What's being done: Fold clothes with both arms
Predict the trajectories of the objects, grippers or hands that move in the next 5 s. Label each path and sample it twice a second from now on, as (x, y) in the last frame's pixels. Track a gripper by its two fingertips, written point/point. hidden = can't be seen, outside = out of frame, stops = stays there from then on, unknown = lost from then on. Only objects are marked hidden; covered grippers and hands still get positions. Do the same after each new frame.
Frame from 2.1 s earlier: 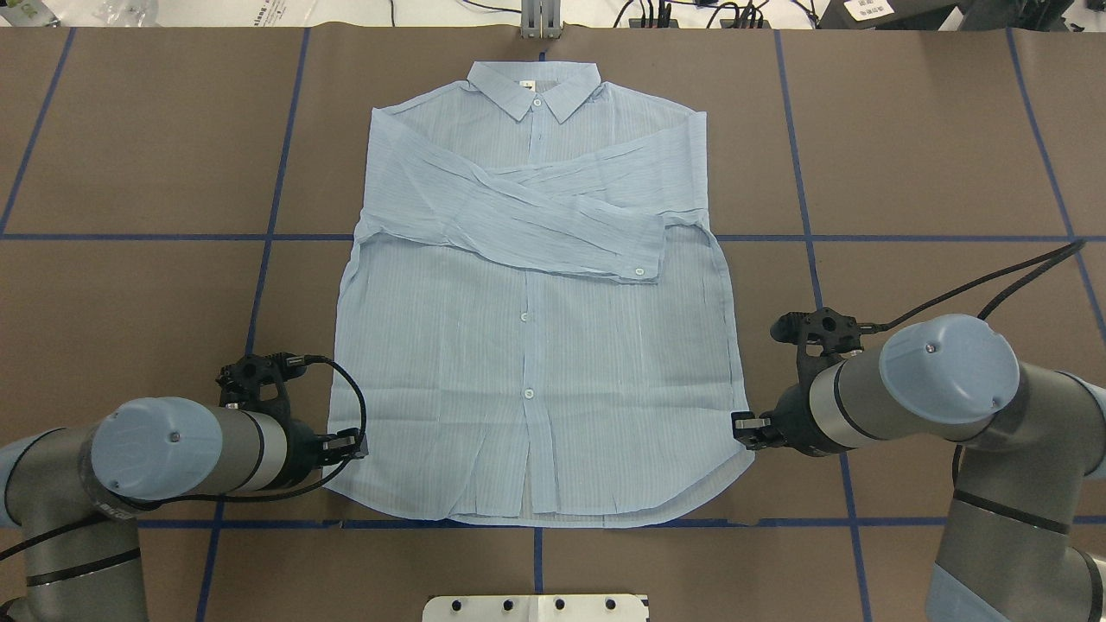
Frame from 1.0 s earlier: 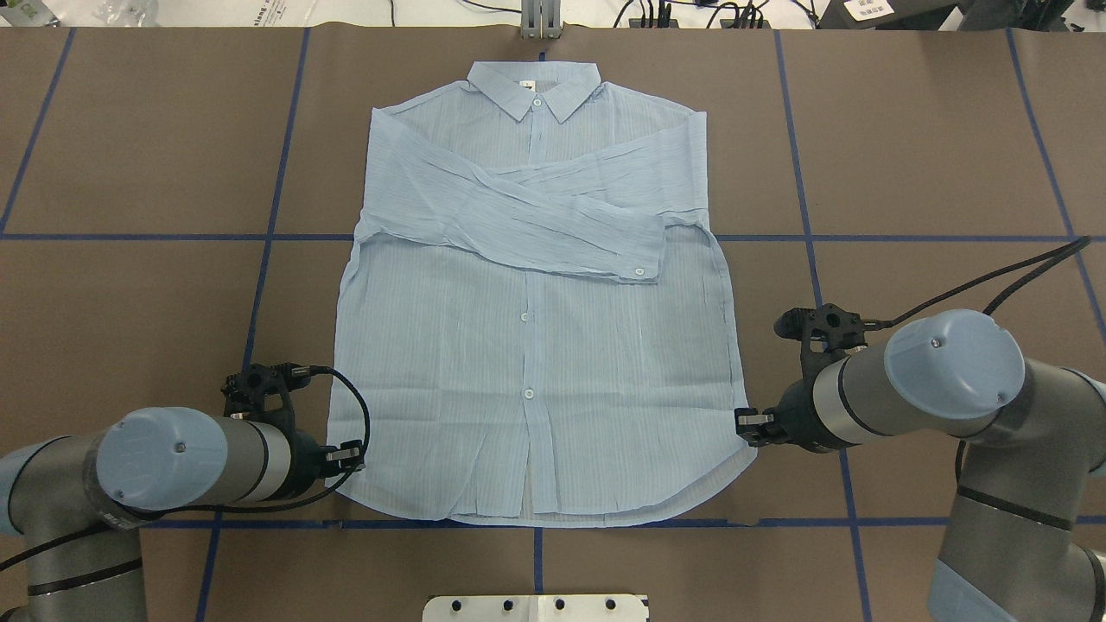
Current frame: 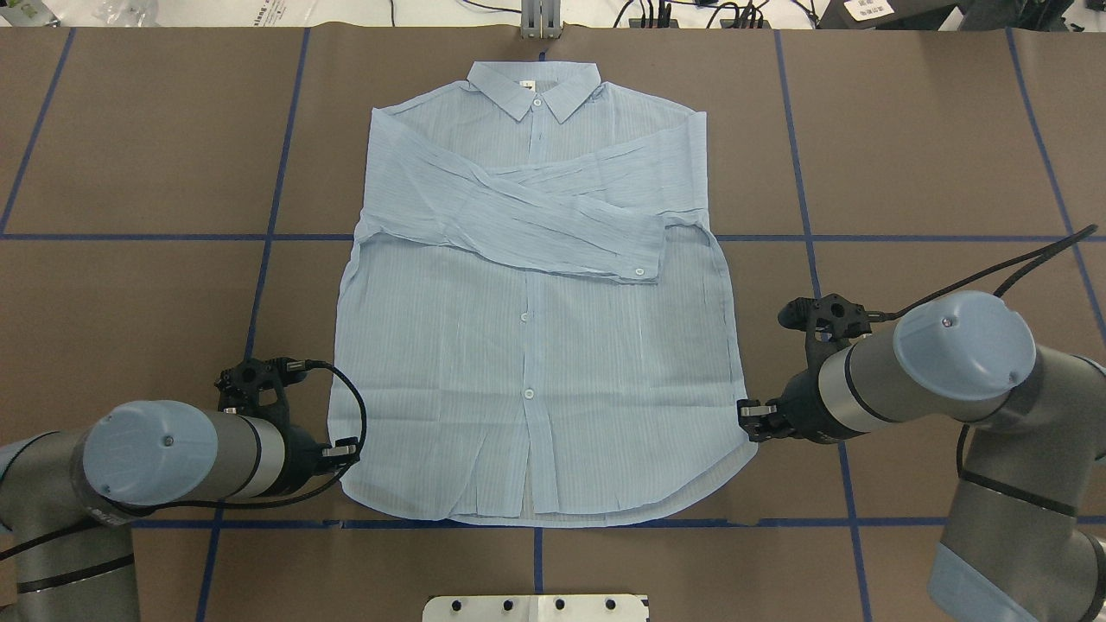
light blue button-up shirt: (537, 304) (539, 294) (539, 276) (538, 264) (535, 231) (531, 209) (528, 192) (532, 184) stops
robot's left gripper: (341, 453)/(341, 453) (328, 418)/(328, 418) (324, 399)/(324, 399) (322, 382)/(322, 382) (303, 295)/(303, 295) (305, 226)/(305, 226) (305, 145)/(305, 145) (328, 107)/(328, 107) (342, 100)/(342, 100) (349, 104)/(349, 104) (328, 109)/(360, 104)
robot's right gripper: (754, 427)/(754, 427) (766, 403)/(766, 403) (775, 384)/(775, 384) (777, 357)/(777, 357) (758, 290)/(758, 290) (760, 217)/(760, 217) (749, 125)/(749, 125) (733, 90)/(733, 90) (730, 102)/(730, 102) (720, 116)/(720, 116) (714, 113)/(721, 116)

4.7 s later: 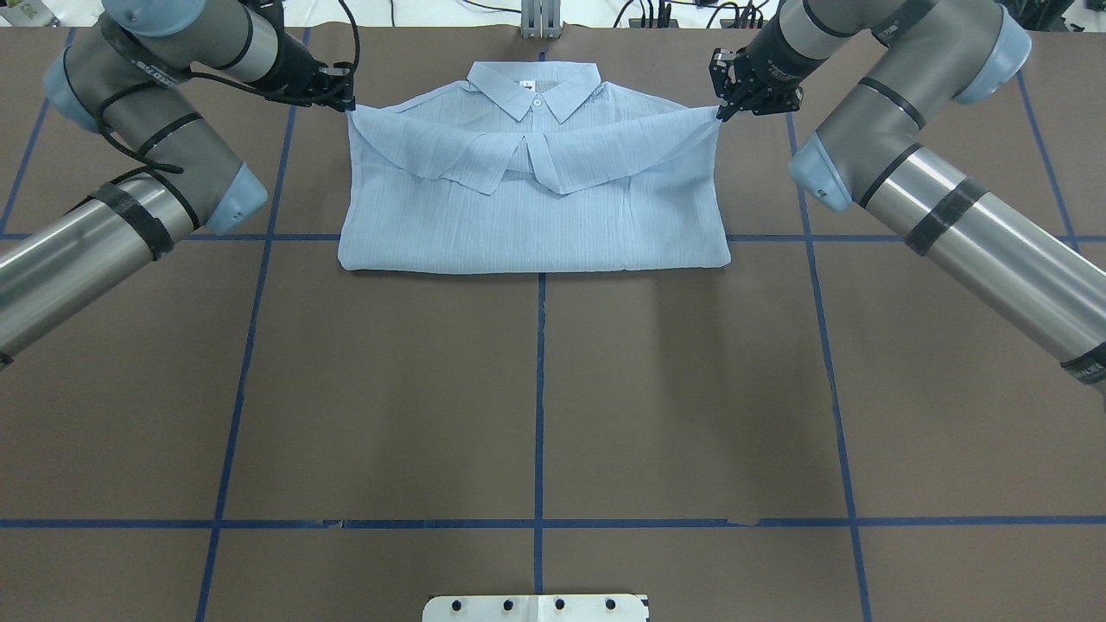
light blue button-up shirt: (534, 181) (534, 181) (534, 181) (534, 181) (534, 181) (534, 181) (534, 181) (535, 186) (556, 202) (626, 267) (660, 381)
robot's left gripper: (346, 106)/(352, 105) (312, 111)/(359, 104) (305, 110)/(358, 101) (306, 110)/(358, 99) (305, 111)/(357, 99) (302, 115)/(354, 103) (300, 115)/(352, 104) (301, 115)/(351, 103) (298, 114)/(349, 102) (290, 113)/(342, 101) (285, 116)/(337, 104)
robot's right gripper: (720, 116)/(720, 116) (707, 108)/(729, 119) (679, 132)/(734, 156) (690, 210)/(745, 230) (692, 232)/(746, 250) (696, 233)/(741, 247) (701, 244)/(721, 250) (708, 253)/(709, 253) (733, 284)/(733, 284) (788, 383)/(788, 383) (782, 581)/(783, 581)

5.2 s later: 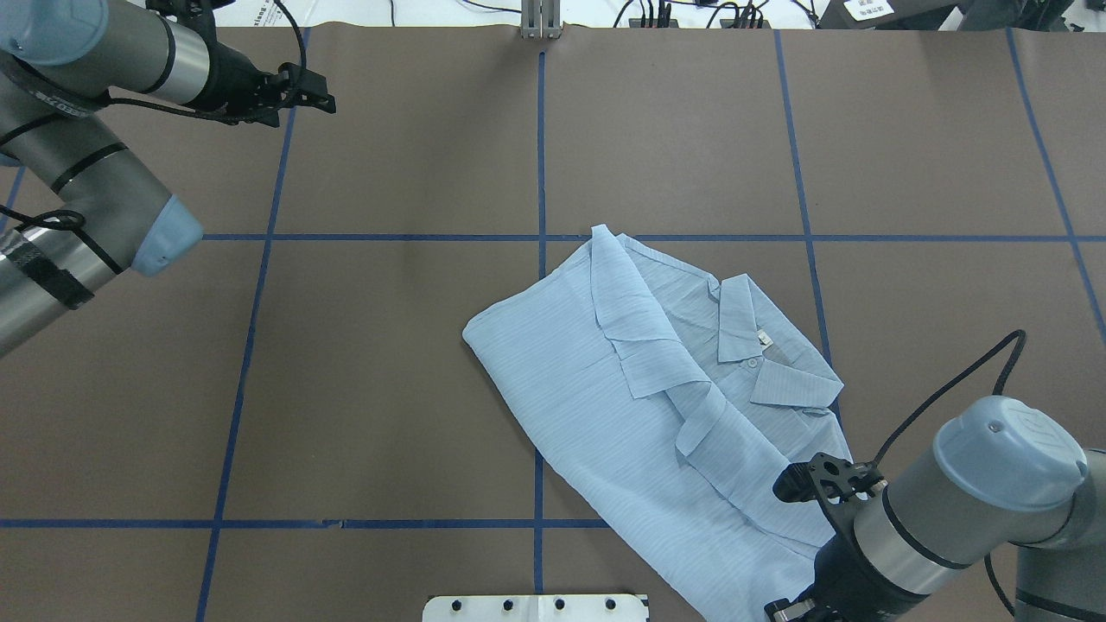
light blue button-up shirt: (676, 441) (676, 441) (676, 441) (676, 441) (676, 441) (676, 441) (677, 441) (671, 427) (637, 387) (589, 334) (555, 295)
robot's left gripper: (281, 120)/(333, 108) (305, 158)/(358, 144) (402, 275)/(455, 252) (449, 326)/(505, 304) (457, 331)/(510, 310) (463, 340)/(509, 322) (479, 336)/(499, 328) (482, 320)/(483, 320) (444, 241)/(444, 241) (447, 153)/(447, 153) (449, 115)/(450, 115)
robot's right gripper: outside (726, 571)/(777, 563) (746, 414)/(808, 419) (756, 388)/(818, 395) (757, 386)/(818, 393) (757, 385)/(818, 393) (759, 382)/(821, 390) (761, 378)/(823, 387) (765, 371)/(826, 380) (771, 356)/(832, 367) (774, 345)/(835, 357)

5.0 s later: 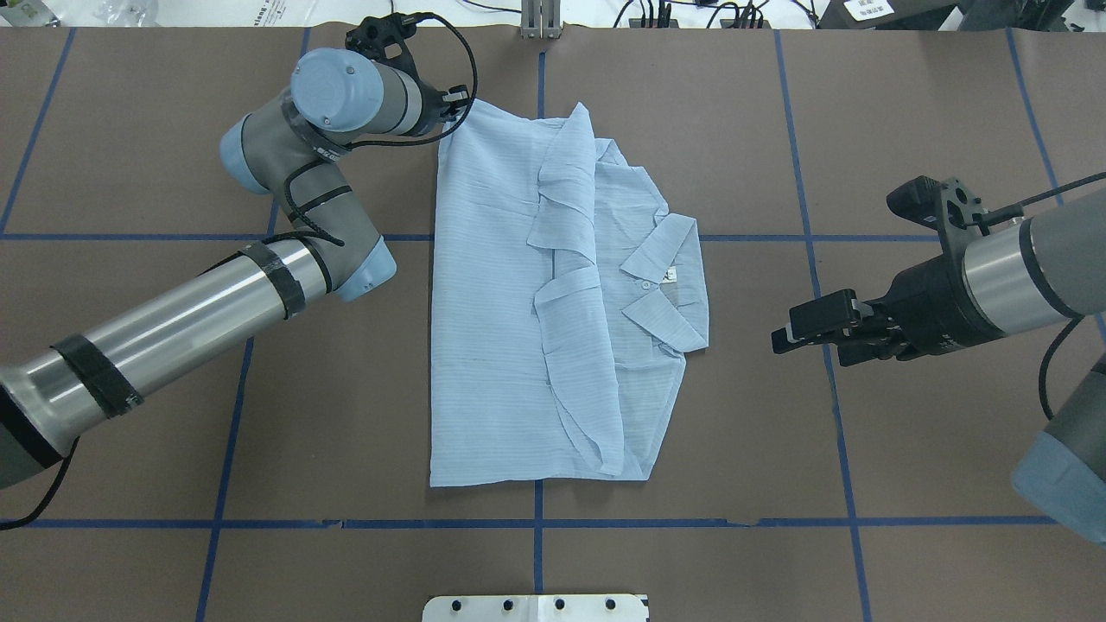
robot's left gripper: (449, 116)/(450, 116) (440, 116)/(460, 109) (402, 118)/(457, 102) (330, 160)/(390, 145) (285, 200)/(349, 185) (274, 212)/(339, 197) (276, 221)/(340, 207) (282, 231)/(346, 218) (283, 232)/(346, 219) (289, 235)/(353, 222) (298, 242)/(362, 228)
robot's right gripper: (774, 345)/(835, 357) (767, 334)/(828, 346) (736, 337)/(797, 346) (664, 345)/(729, 348) (578, 371)/(647, 357) (550, 415)/(613, 390) (556, 422)/(615, 396) (565, 424)/(625, 398) (561, 430)/(621, 403) (566, 431)/(624, 404) (595, 413)/(654, 385)

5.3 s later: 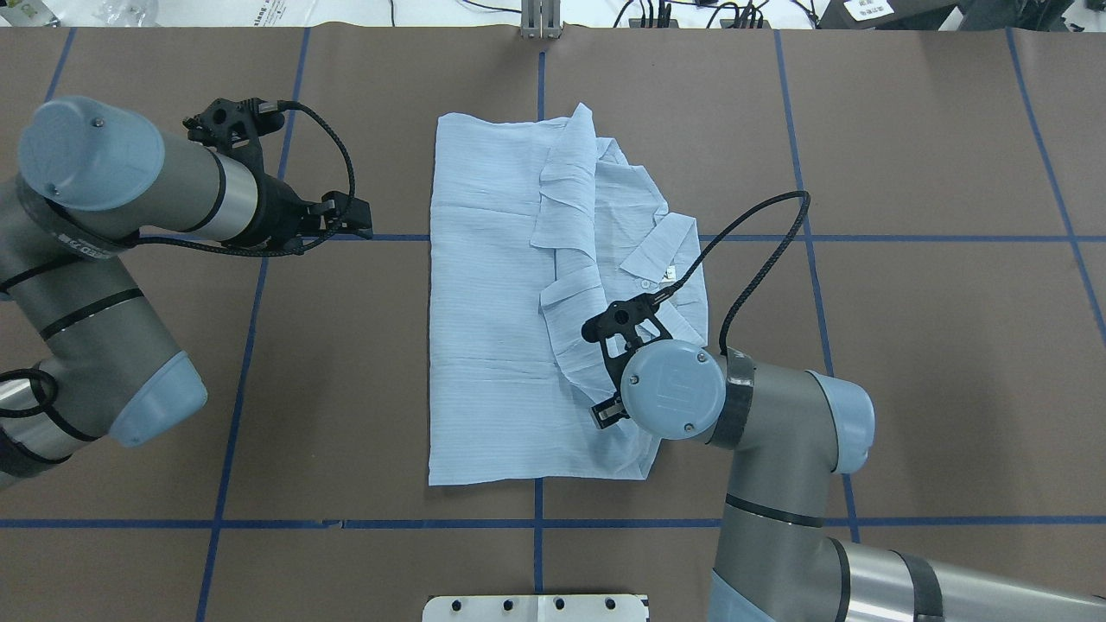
robot's right gripper: (617, 407)/(676, 378) (639, 413)/(699, 383) (608, 412)/(668, 382) (582, 404)/(629, 380) (577, 411)/(624, 387) (588, 407)/(614, 394) (607, 398)/(608, 398) (652, 400)/(653, 400) (696, 394)/(697, 394) (667, 361)/(705, 347) (605, 317)/(667, 294)

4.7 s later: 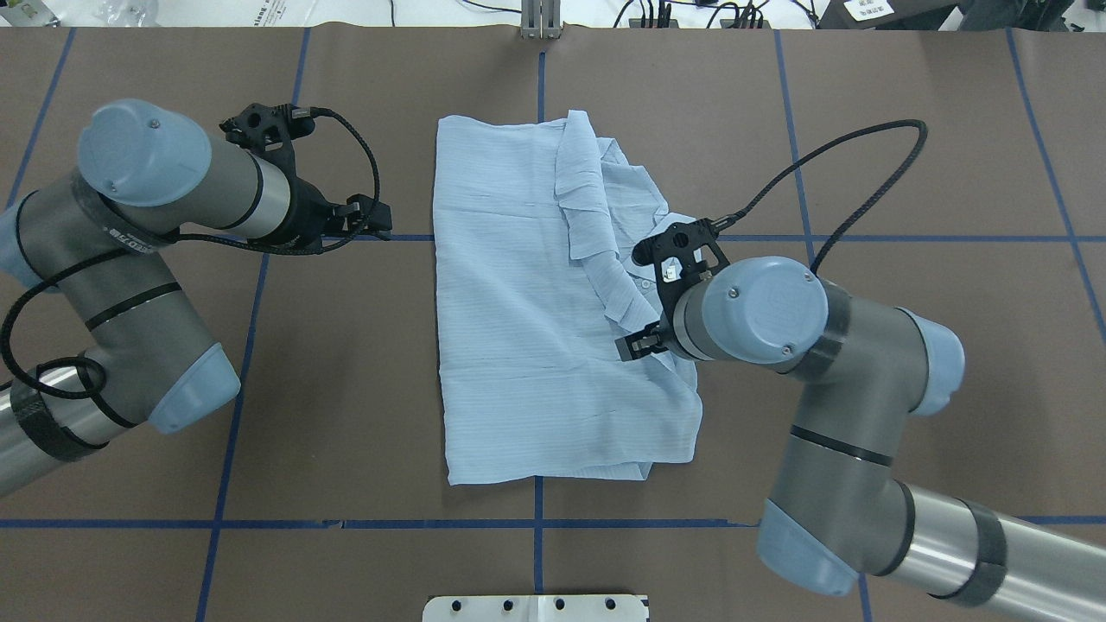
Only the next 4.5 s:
robot's right gripper: (640, 344)/(696, 323) (600, 309)/(660, 285) (592, 300)/(648, 274) (595, 300)/(650, 274) (603, 300)/(657, 275) (624, 293)/(679, 268) (670, 267)/(724, 241) (654, 259)/(709, 231) (617, 300)/(669, 269) (615, 318)/(667, 286)

